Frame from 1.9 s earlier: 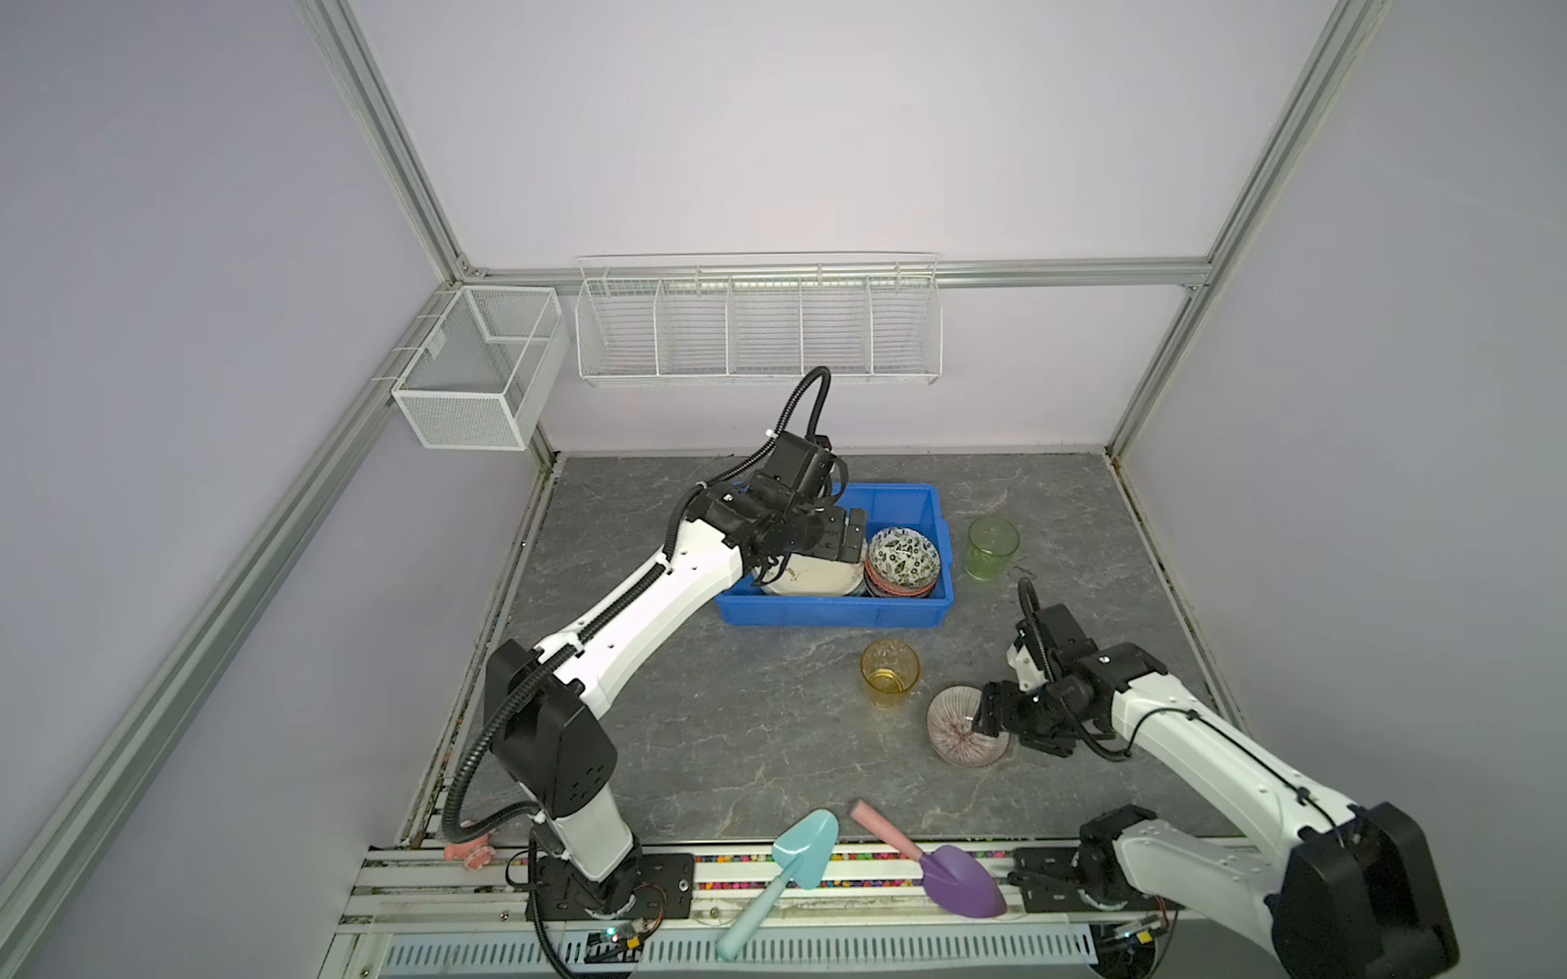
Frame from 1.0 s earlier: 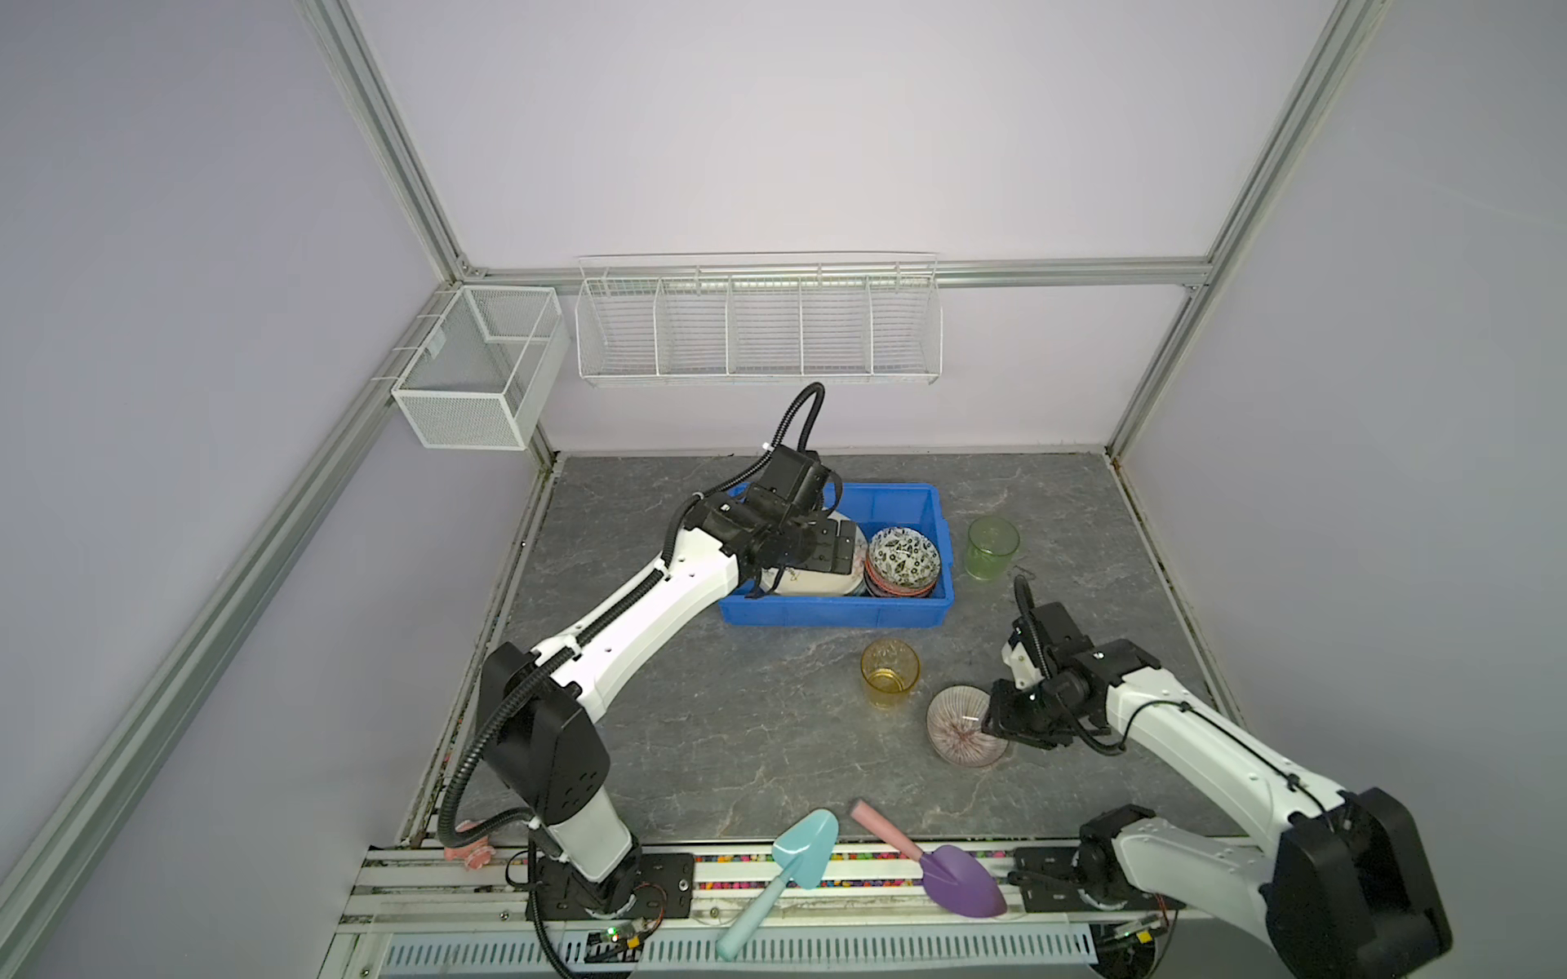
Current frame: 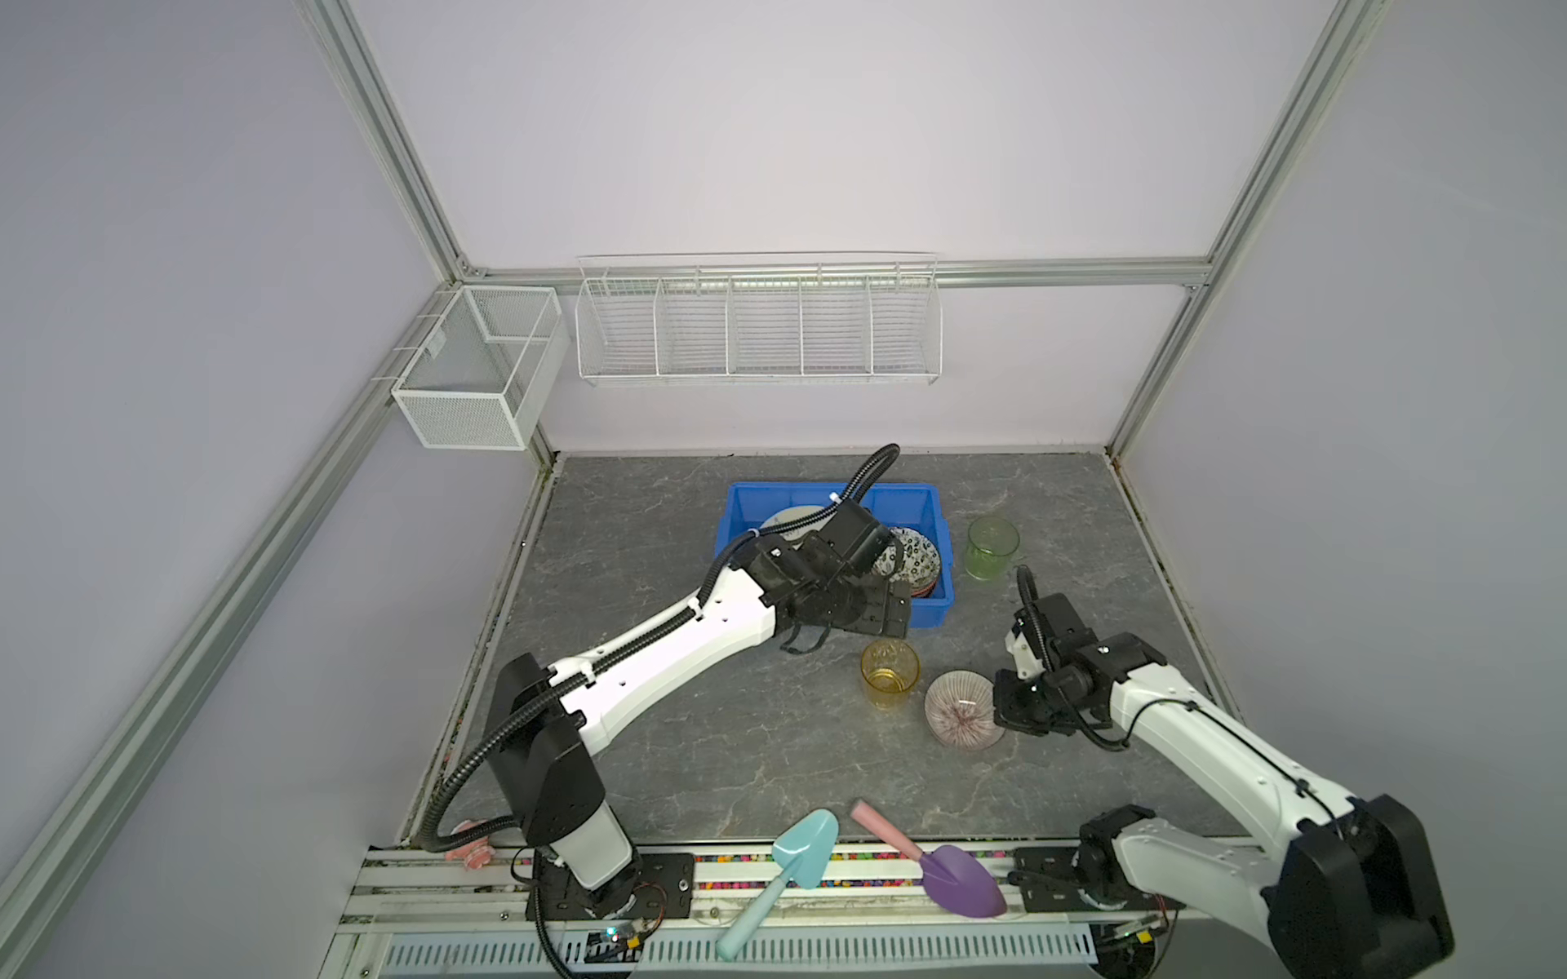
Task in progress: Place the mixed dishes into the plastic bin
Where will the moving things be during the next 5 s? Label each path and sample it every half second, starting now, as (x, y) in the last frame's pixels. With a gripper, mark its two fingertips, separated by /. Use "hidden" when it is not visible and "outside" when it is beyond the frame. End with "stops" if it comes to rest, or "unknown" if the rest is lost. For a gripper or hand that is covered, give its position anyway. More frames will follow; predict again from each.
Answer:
pink glass bowl: (965, 710) (975, 696) (983, 686) (984, 683) (982, 681) (968, 653) (927, 562) (912, 552) stops
left gripper: (904, 636)/(911, 590) (937, 659)/(946, 616) (958, 675)/(969, 633) (960, 678)/(972, 641) (958, 678)/(968, 656) (946, 654)/(953, 639) (910, 569)/(917, 555) (897, 556)/(904, 543) stops
right gripper: (994, 712)/(996, 693) (1006, 703)/(1009, 683) (1015, 696)/(1017, 676) (1016, 693)/(1019, 673) (1012, 689)/(1016, 663) (1011, 678)/(1022, 647) (1011, 678)/(1026, 644) (1014, 686)/(1029, 648) stops

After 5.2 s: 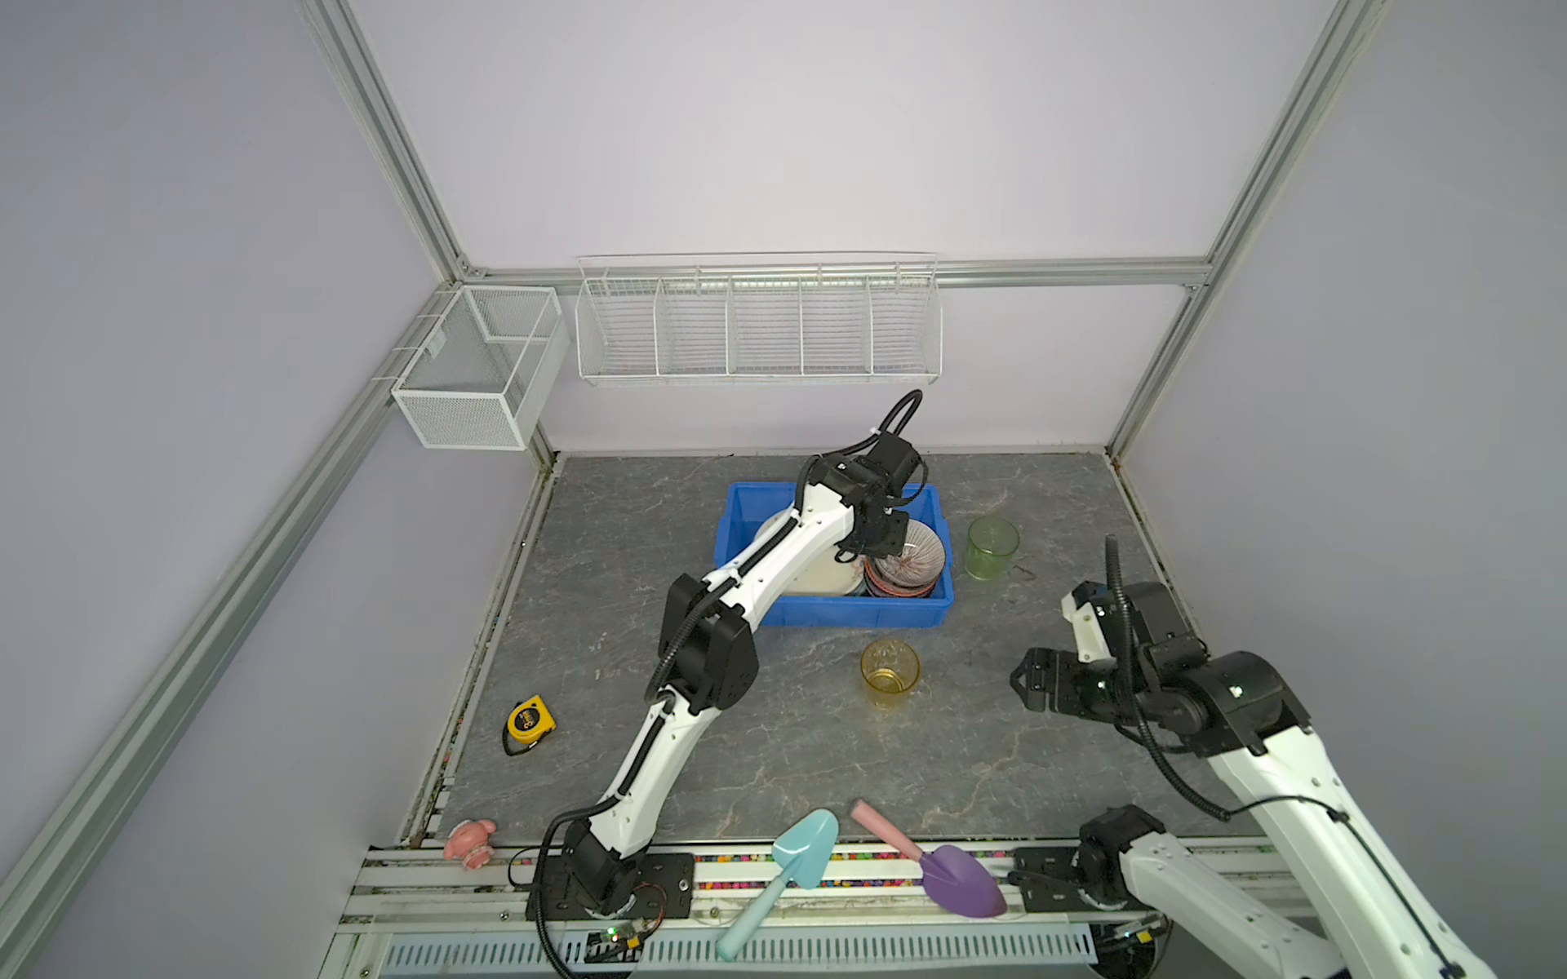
green glass cup: (989, 546) (989, 546) (989, 546) (989, 546) (989, 546) (989, 546) (989, 546) (993, 545) (1000, 542) (1004, 529) (979, 501)
left gripper: (894, 556)/(901, 543) (899, 556)/(910, 528) (905, 556)/(918, 519) (893, 534)/(903, 491) (836, 548)/(844, 504) (802, 548)/(810, 507) (778, 542)/(782, 500) (766, 539)/(769, 498) stops
right gripper: (1011, 690)/(1026, 651) (1011, 690)/(1026, 651) (1011, 690)/(1026, 651) (1013, 688)/(1024, 647) (1024, 624)/(1030, 578) (1018, 578)/(1026, 535) (1003, 549)/(1013, 511) (998, 538)/(1007, 508) (1002, 540)/(1009, 521) (1007, 530)/(1011, 512) (984, 503)/(987, 484)

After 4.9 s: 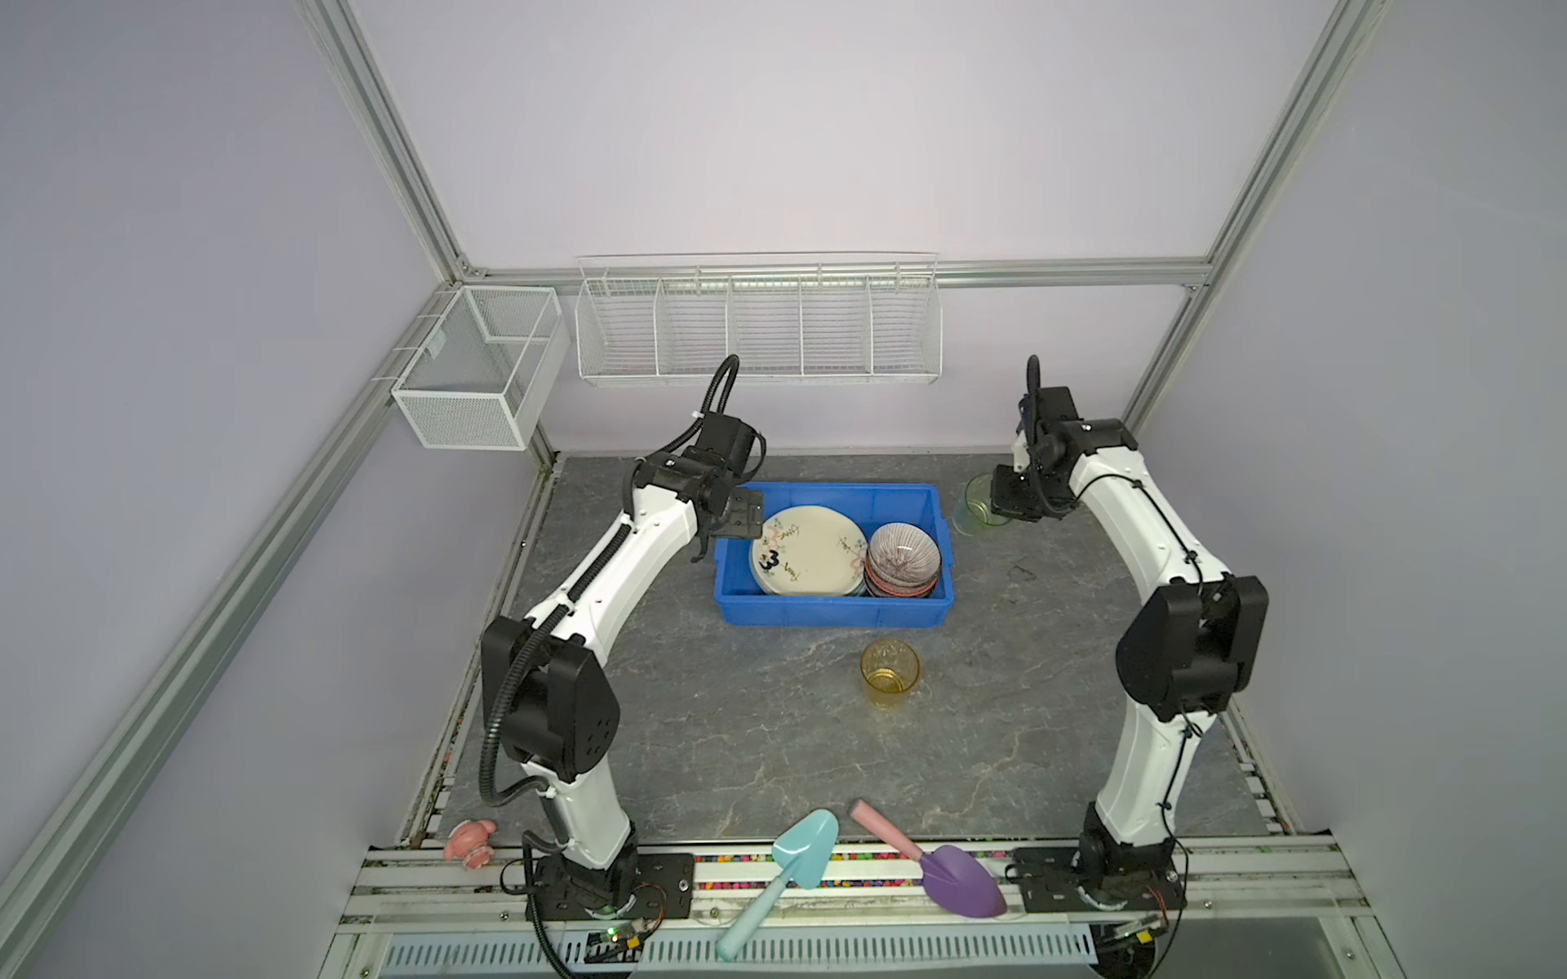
green glass cup: (987, 502) (931, 496) (903, 499) (901, 509) stops
left gripper: (759, 536)/(761, 494) (750, 533)/(753, 491) (743, 529)/(744, 488) (739, 526)/(739, 485) (737, 526)/(737, 485) (735, 526)/(735, 485) (739, 526)/(739, 485) (793, 563)/(796, 509) (886, 676)/(896, 634) (885, 679)/(894, 644) (880, 678)/(888, 650)
right gripper: (992, 504)/(994, 485) (936, 495)/(938, 478) (908, 497)/(911, 480) (904, 507)/(906, 489) (904, 509)/(904, 485) (907, 502)/(907, 471) (925, 501)/(926, 460) (962, 553)/(967, 507) (1021, 590)/(1028, 548) (1022, 597)/(1035, 557) (1023, 599)/(1040, 562)

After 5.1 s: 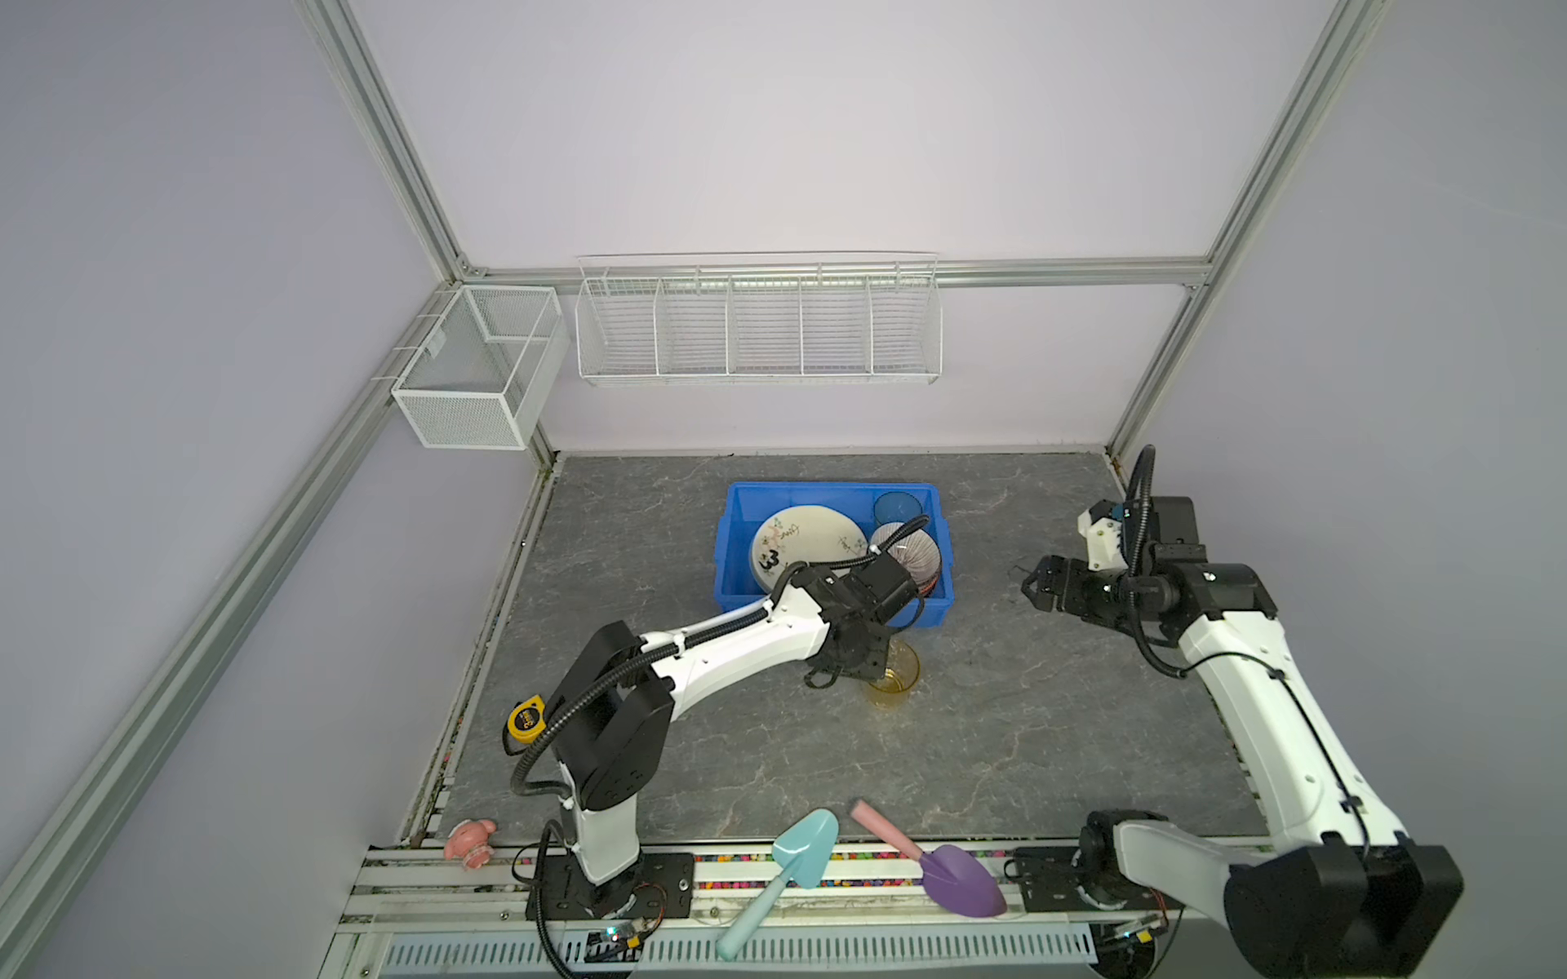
amber glass cup: (889, 668) (886, 676) (883, 676) (878, 660) (856, 573) (847, 513) (874, 485) (891, 478) stops
left gripper: (879, 678)/(886, 651) (877, 678)/(884, 663) (876, 678)/(883, 664) (871, 665)/(878, 649) (849, 588)/(856, 566) (839, 531)/(846, 510) (864, 505)/(869, 485) (879, 497)/(884, 480) stops
right gripper: (1023, 600)/(1041, 563) (1021, 605)/(1038, 565) (1015, 605)/(1032, 566) (1009, 604)/(1028, 567) (1009, 599)/(1029, 562) (1008, 586)/(1030, 550) (1007, 579)/(1029, 542) stops

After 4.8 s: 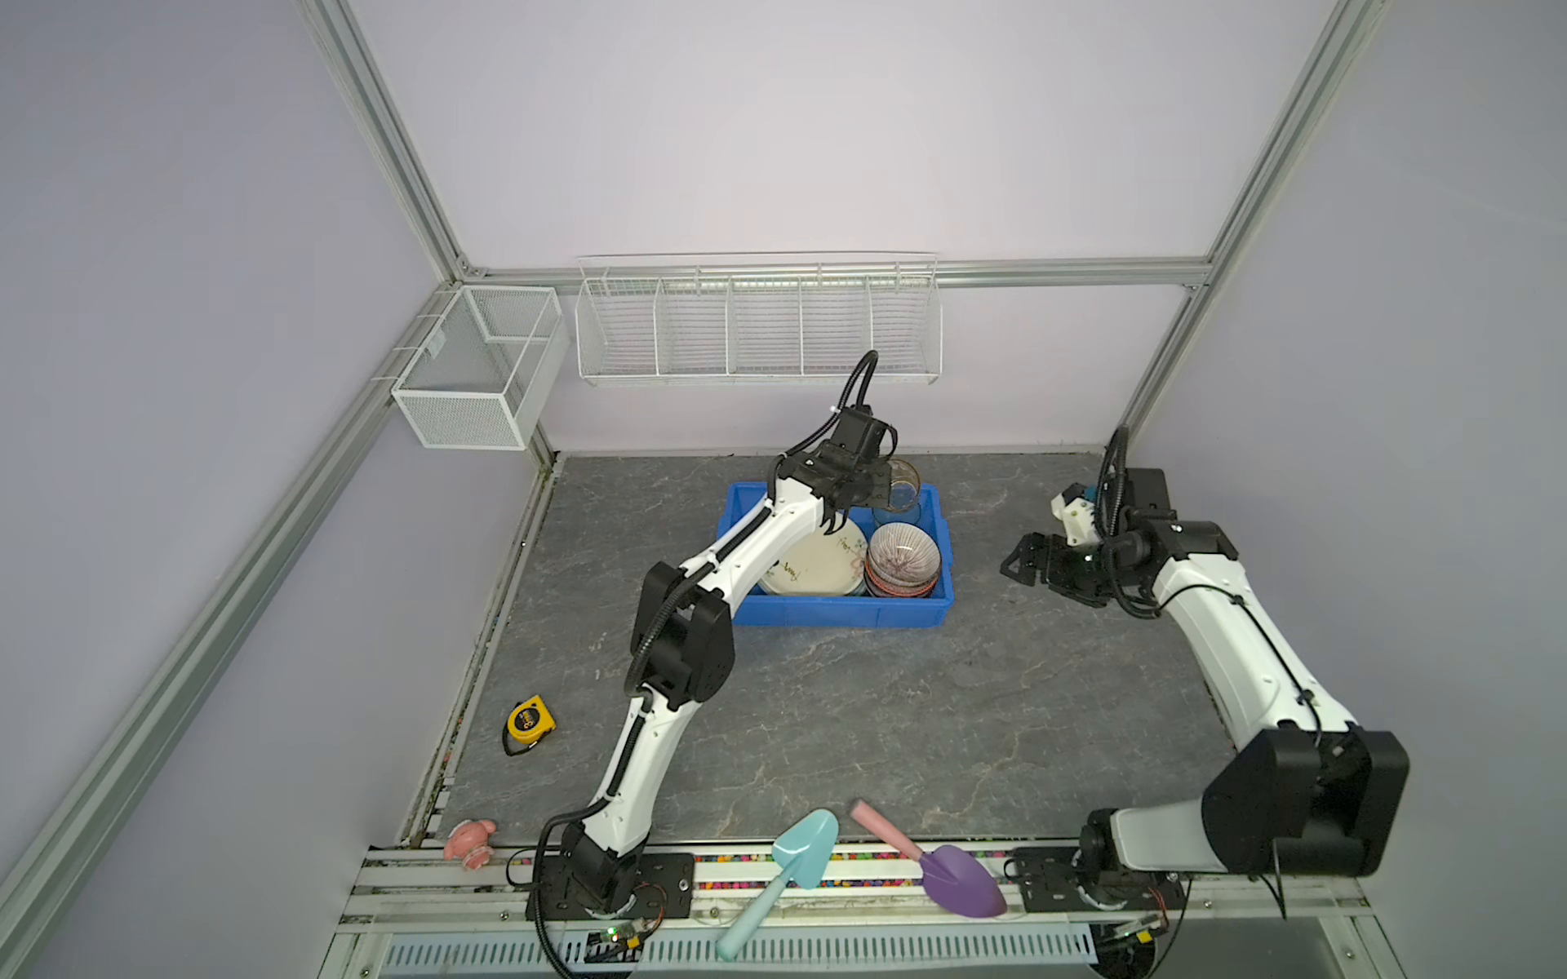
left gripper: (884, 502)/(889, 485) (885, 503)/(890, 486) (886, 504)/(891, 487) (886, 506)/(891, 489) (886, 511)/(893, 486) (892, 506)/(900, 469) (847, 542)/(852, 499) (789, 589)/(791, 541) (731, 626)/(728, 575) (675, 622)/(658, 575) (666, 618)/(648, 572)
right gripper: (999, 575)/(1023, 538) (999, 575)/(1023, 538) (999, 575)/(1023, 538) (999, 575)/(1023, 538) (999, 575)/(1023, 538) (999, 575)/(1023, 538) (1013, 573)/(1029, 535) (1031, 570)/(1035, 530) (1044, 573)/(1039, 531) (1035, 597)/(1030, 556) (1029, 608)/(1025, 566)

